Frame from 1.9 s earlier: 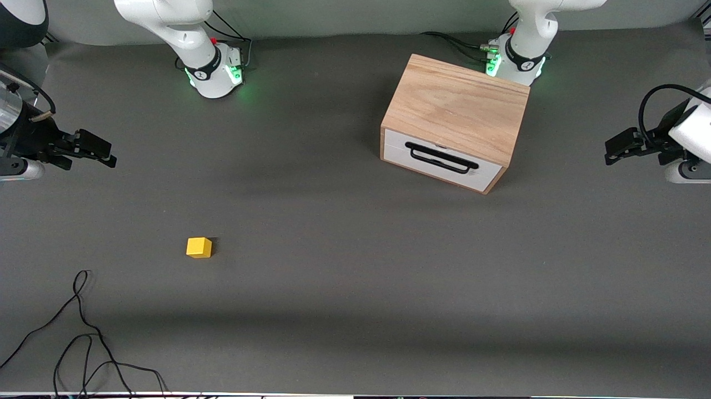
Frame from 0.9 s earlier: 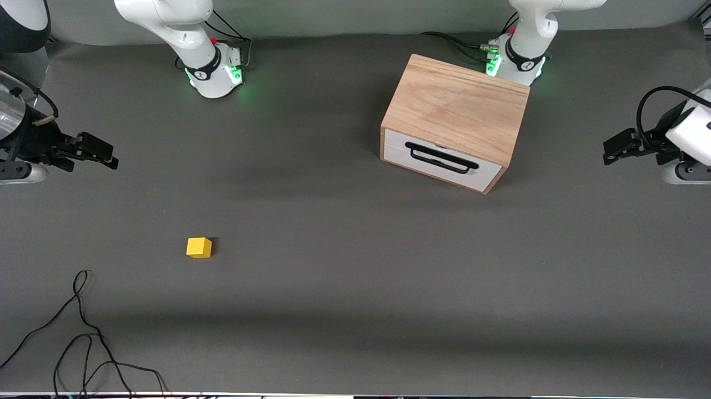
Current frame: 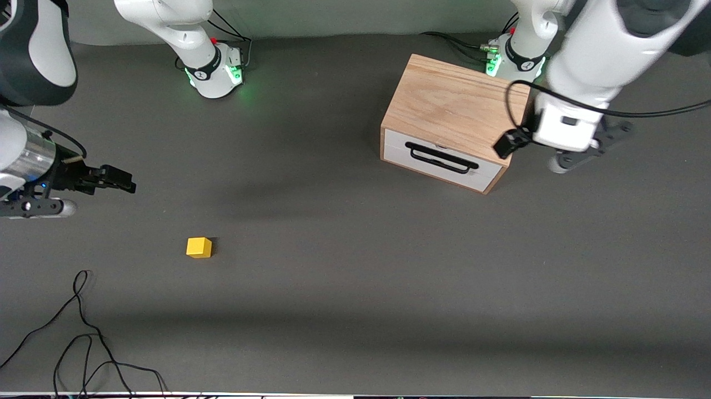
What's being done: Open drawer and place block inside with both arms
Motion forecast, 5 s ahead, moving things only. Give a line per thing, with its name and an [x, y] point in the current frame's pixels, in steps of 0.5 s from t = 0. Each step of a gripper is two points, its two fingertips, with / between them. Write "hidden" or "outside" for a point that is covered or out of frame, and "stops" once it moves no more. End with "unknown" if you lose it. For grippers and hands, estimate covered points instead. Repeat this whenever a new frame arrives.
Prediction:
white-fronted wooden drawer: [452, 132] [452, 132] [452, 132] [452, 132] [452, 132] [452, 132] [452, 132] [452, 133] [449, 138] [445, 148] [441, 157]
robot's left gripper: [501, 155]/[539, 134] [445, 147]/[472, 117] [440, 152]/[460, 118] [431, 179]/[447, 146] [429, 188]/[443, 158] [429, 189]/[443, 160] [427, 190]/[440, 162] [425, 193]/[438, 165] [422, 201]/[435, 172] [418, 212]/[431, 184] [414, 223]/[427, 195]
robot's right gripper: [96, 191]/[133, 190] [106, 203]/[142, 202] [107, 206]/[143, 205] [109, 210]/[145, 209] [116, 219]/[151, 219] [133, 231]/[166, 230] [143, 237]/[175, 236] [151, 244]/[182, 243] [171, 250]/[200, 249] [185, 249]/[212, 248] [187, 250]/[213, 249]

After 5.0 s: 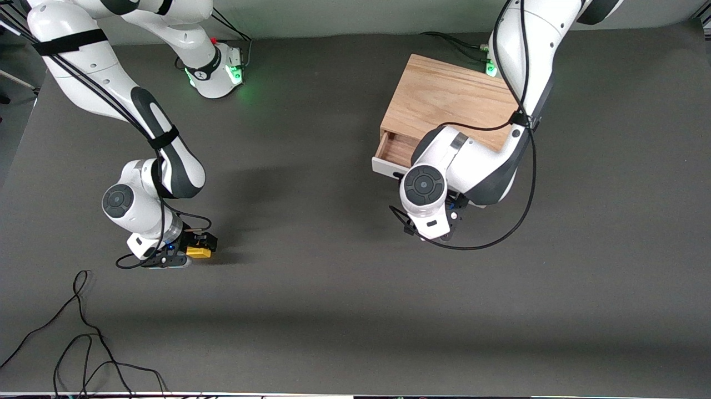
yellow block: [199, 247] [200, 248] [200, 248] [199, 248] [193, 245] [218, 228] [265, 201] [312, 174] [372, 156] hidden [409, 167]
white-fronted wooden drawer: [441, 157] [438, 167] [434, 174] [431, 181] stops
robot's left gripper: [414, 223]/[427, 195] [410, 234]/[423, 206] [406, 244]/[420, 215] [403, 252]/[418, 223] [428, 240]/[445, 208] [500, 220]/[526, 188] [595, 185]/[633, 161] [617, 152]/[663, 142] [619, 139]/[668, 135] [613, 150]/[662, 147] [611, 151]/[661, 150]
robot's right gripper: [187, 250]/[213, 249] [194, 251]/[209, 250] [193, 251]/[209, 250] [193, 252]/[209, 251] [185, 251]/[202, 250] [190, 241]/[209, 241] [220, 224]/[240, 226] [288, 183]/[309, 188] [368, 149]/[390, 154] [405, 155]/[424, 159] [401, 166]/[419, 170]

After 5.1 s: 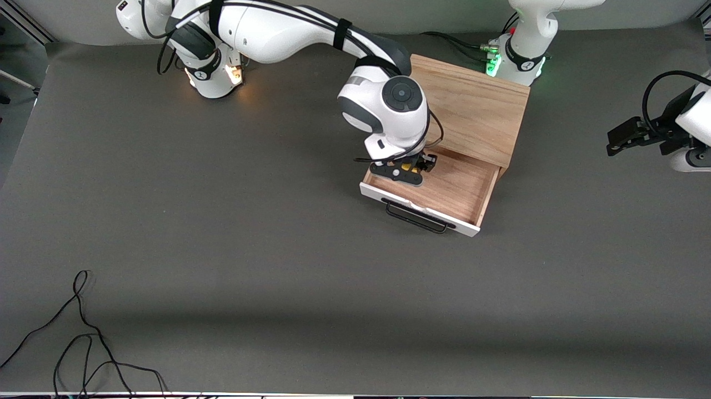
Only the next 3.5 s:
robot's right gripper: [400, 167]/[418, 172] [399, 170]/[416, 174] [393, 169]/[421, 176] [390, 167]/[422, 176] [326, 172]/[363, 184] [222, 191]/[261, 201] [118, 186]/[158, 194] [85, 187]/[123, 194]

